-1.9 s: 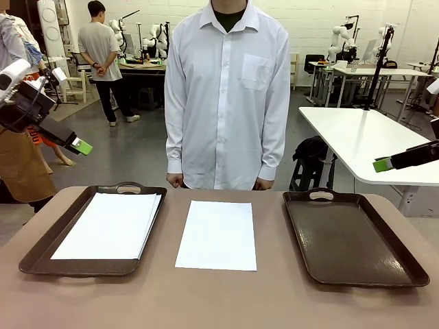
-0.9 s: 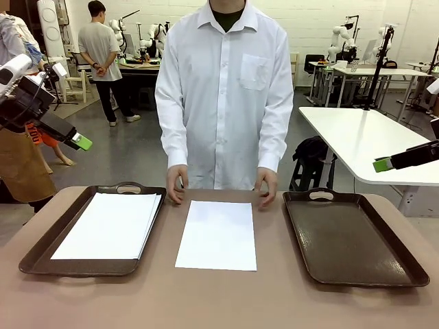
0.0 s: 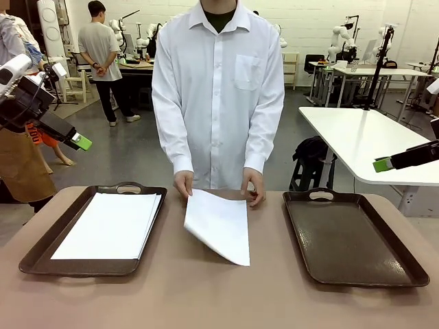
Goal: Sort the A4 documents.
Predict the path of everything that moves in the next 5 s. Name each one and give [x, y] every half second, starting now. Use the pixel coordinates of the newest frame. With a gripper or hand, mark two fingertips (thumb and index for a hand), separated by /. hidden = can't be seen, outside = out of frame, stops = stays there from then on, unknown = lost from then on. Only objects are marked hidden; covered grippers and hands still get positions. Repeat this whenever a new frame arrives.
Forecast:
white A4 sheet: [218, 225] [207, 193] [207, 181] [206, 169] [201, 172] [194, 171] [190, 169] [197, 164] [203, 159] [205, 158] [207, 158]
hand on the left: [191, 195]/[187, 198] [186, 174]/[181, 176] [189, 164]/[183, 166] [191, 155]/[185, 156] [183, 156]/[176, 157] [178, 154]/[170, 156] [177, 152]/[169, 154] [183, 148]/[175, 150] [188, 144]/[180, 146] stops
hand on the right: [243, 194]/[250, 200] [238, 172]/[245, 177] [239, 163]/[245, 168] [240, 154]/[246, 158] [276, 171]/[300, 184] [329, 182]/[350, 191] stops
robot's right gripper: [395, 162]/[376, 167] [395, 162]/[376, 167] [395, 162]/[376, 167] [395, 162]/[376, 167] [395, 162]/[376, 167] [395, 162]/[376, 167] [395, 162]/[376, 167] [394, 161]/[374, 165] [349, 170]/[331, 159] [291, 177]/[280, 155] [256, 179]/[247, 155]

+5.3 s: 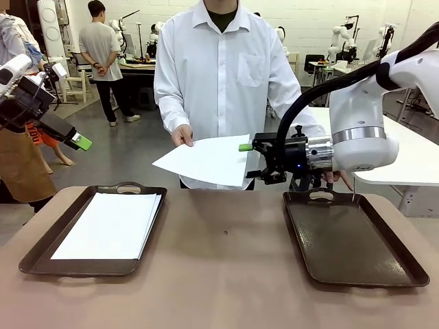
white A4 sheet: [209, 160] [208, 161] [207, 162] [206, 162] [213, 166] [221, 170] [219, 172] [219, 173] [254, 182] [298, 193] [333, 204]
hand on the left: [191, 145]/[184, 147] [191, 146]/[184, 148] [191, 147]/[183, 149] [191, 147]/[183, 149] [190, 161]/[184, 164] [189, 180]/[184, 183] [179, 185]/[174, 187] stops
robot's right gripper: [246, 175]/[239, 149] [233, 173]/[228, 147] [228, 166]/[226, 151] [225, 159]/[225, 158] [225, 159]/[225, 159] [224, 157]/[224, 157] [225, 158]/[225, 157] [225, 158]/[225, 157] [246, 149]/[246, 149] [304, 157]/[304, 157] [336, 180]/[336, 180]

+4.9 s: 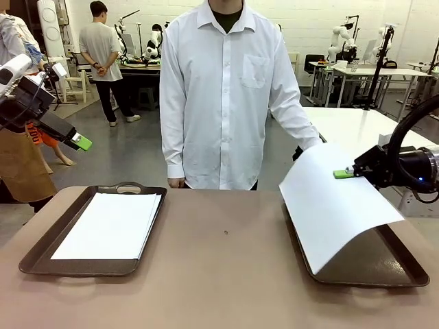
white A4 sheet: [333, 202] [334, 210] [334, 217] [336, 223] [342, 229] [347, 229] [345, 227] [346, 228] [346, 230] [346, 232] [346, 234]
robot's right gripper: [334, 177]/[334, 177] [334, 190]/[334, 190] [337, 197]/[337, 197] [341, 205]/[341, 204] [347, 213]/[346, 212] [351, 213]/[351, 213] [351, 212]/[351, 212] [352, 215]/[352, 215] [354, 220]/[354, 220] [356, 221]/[353, 219] [364, 223]/[350, 216]

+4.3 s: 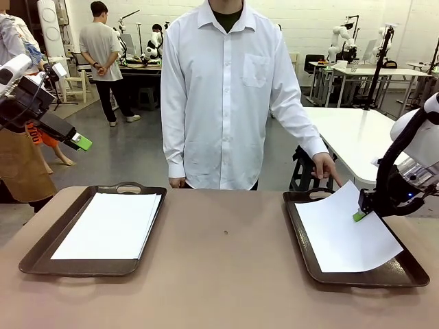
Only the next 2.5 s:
robot's right gripper: [355, 220]/[355, 220] [359, 222]/[349, 217] [375, 224]/[353, 216] [381, 223]/[356, 214] stops

